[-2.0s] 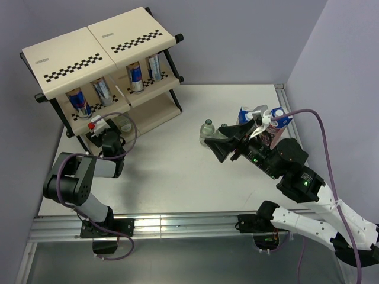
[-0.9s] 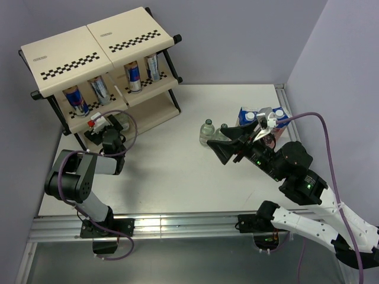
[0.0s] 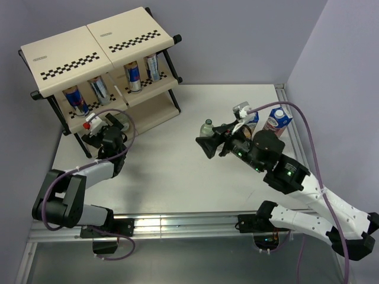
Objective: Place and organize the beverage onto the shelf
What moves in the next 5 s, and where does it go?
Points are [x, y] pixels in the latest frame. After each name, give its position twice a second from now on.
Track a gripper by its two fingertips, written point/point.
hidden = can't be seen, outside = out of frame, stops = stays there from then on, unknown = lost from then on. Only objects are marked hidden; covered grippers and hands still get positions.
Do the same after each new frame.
clear glass bottle with green cap: [207, 133] [207, 133] [207, 133] [207, 133] [206, 132] [200, 138] [194, 143] [192, 144] [191, 144] [182, 138] [167, 128]
robot's left gripper: [92, 133]/[108, 119] [94, 137]/[108, 121] [128, 145]/[146, 134] [153, 152]/[173, 148] [157, 154]/[177, 152] [173, 142]/[193, 146] [182, 139]/[201, 150] [181, 140]/[199, 148] [183, 140]/[197, 146] [174, 136]/[189, 139] [159, 127]/[174, 128]
robot's right gripper: [197, 137]/[212, 128] [195, 129]/[214, 124] [200, 123]/[217, 120] [202, 122]/[215, 121] [205, 122]/[211, 122] [199, 130]/[205, 129] [189, 135]/[195, 132] [189, 135]/[195, 132] [186, 135]/[192, 132] [189, 121]/[207, 117] [204, 120]/[222, 118]

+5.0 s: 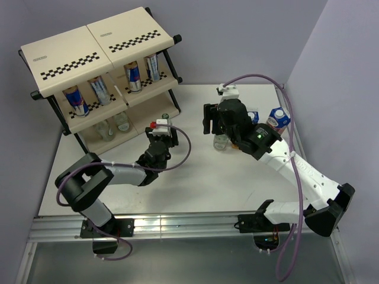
clear glass bottle with green cap: [166, 127] [156, 115] [154, 111] [159, 107] [162, 102] stops
robot's left gripper: [159, 127]/[173, 127] [149, 115]/[163, 113] [147, 112]/[160, 109] [154, 104]/[167, 101] [154, 100]/[167, 97] [155, 97]/[168, 94] [155, 98]/[168, 95] [155, 101]/[171, 97] [154, 103]/[171, 98] [148, 106]/[166, 99] [148, 109]/[166, 101]
robot's right gripper: [204, 121]/[222, 119] [208, 119]/[226, 117] [207, 120]/[225, 117] [205, 121]/[222, 118] [203, 123]/[220, 120] [203, 123]/[220, 119] [203, 124]/[219, 120] [203, 123]/[220, 120] [203, 123]/[220, 120] [200, 124]/[222, 120] [209, 125]/[229, 123]

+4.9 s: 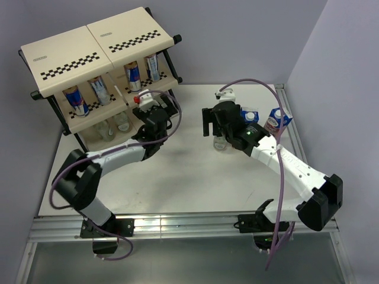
clear glass bottle with green cap: [221, 137] [221, 137] [221, 137] [219, 140] [207, 141] [199, 147] [196, 147] [195, 146] [189, 144] [178, 139] [162, 127]
robot's left gripper: [149, 108]/[168, 100] [148, 122]/[167, 116] [146, 131]/[166, 127] [158, 140]/[178, 140] [181, 147]/[200, 157] [187, 144]/[205, 155] [189, 143]/[205, 152] [190, 142]/[203, 149] [185, 142]/[199, 147] [175, 141]/[190, 145] [155, 131]/[170, 131]
robot's right gripper: [206, 126]/[227, 123] [215, 127]/[232, 126] [217, 130]/[229, 129] [218, 129]/[224, 129] [204, 132]/[211, 130] [197, 135]/[203, 132] [190, 138]/[197, 134] [188, 136]/[195, 132] [184, 136]/[194, 131] [189, 123]/[209, 117] [213, 123]/[232, 120]

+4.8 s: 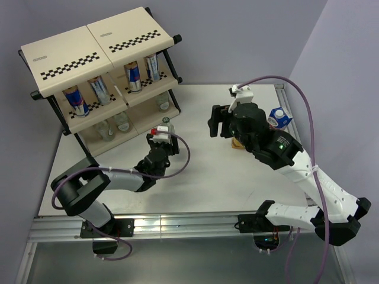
clear glass bottle with green cap: [166, 132] [155, 120] [150, 113] [147, 109] [146, 108] [147, 107] [147, 107] [147, 107] [146, 107] [151, 112] [161, 121]
robot's left gripper: [161, 134]/[176, 136] [151, 123]/[165, 123] [146, 118]/[160, 116] [142, 113]/[155, 111] [142, 109]/[155, 107] [142, 107]/[155, 105] [142, 108]/[155, 105] [141, 109]/[154, 106] [138, 110]/[151, 105] [140, 110]/[153, 106] [157, 125]/[170, 125]
robot's right gripper: [209, 121]/[228, 118] [213, 122]/[232, 120] [212, 123]/[231, 120] [212, 123]/[231, 120] [211, 124]/[229, 121] [211, 124]/[229, 121] [211, 125]/[230, 121] [212, 125]/[230, 121] [214, 125]/[232, 121] [212, 126]/[231, 121] [208, 129]/[228, 122]

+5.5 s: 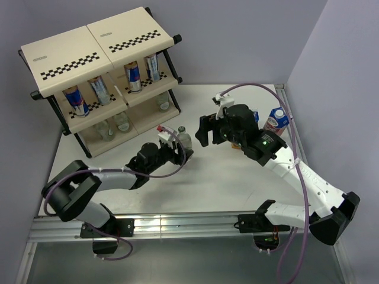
clear glass bottle with green cap: [184, 143] [191, 154] [191, 157] [190, 158] [189, 160] [192, 157] [194, 155] [194, 154] [193, 154] [191, 152] [184, 147]
robot's left gripper: [182, 144]/[192, 151] [191, 152]/[199, 162] [191, 155]/[199, 165] [190, 149]/[200, 160] [190, 142]/[201, 154] [190, 144]/[202, 158] [193, 149]/[203, 160] [192, 149]/[203, 159] [192, 149]/[202, 159] [190, 146]/[202, 156] [187, 145]/[199, 153]
robot's right gripper: [196, 134]/[214, 128] [184, 140]/[194, 134] [183, 140]/[188, 137] [181, 142]/[186, 138] [181, 145]/[186, 141] [186, 143]/[191, 140] [187, 140]/[193, 136] [186, 140]/[192, 136] [186, 140]/[191, 137] [184, 142]/[189, 139] [181, 140]/[195, 131]

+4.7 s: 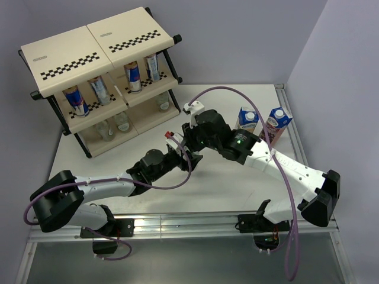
clear glass bottle with green cap: [191, 151] [181, 144] [169, 132] [155, 116] [148, 108] [145, 106] stops
robot's left gripper: [191, 146]/[202, 156] [180, 140]/[193, 146] [164, 124]/[179, 126] [149, 114]/[163, 112] [144, 107]/[157, 105] [138, 105]/[152, 102] [137, 103]/[150, 101] [137, 103]/[150, 100] [133, 106]/[151, 101] [133, 108]/[151, 102] [137, 111]/[154, 105]
robot's right gripper: [184, 142]/[189, 138] [181, 137]/[197, 128] [208, 119]/[230, 116] [208, 121]/[230, 117] [205, 122]/[226, 117] [203, 123]/[223, 118] stops

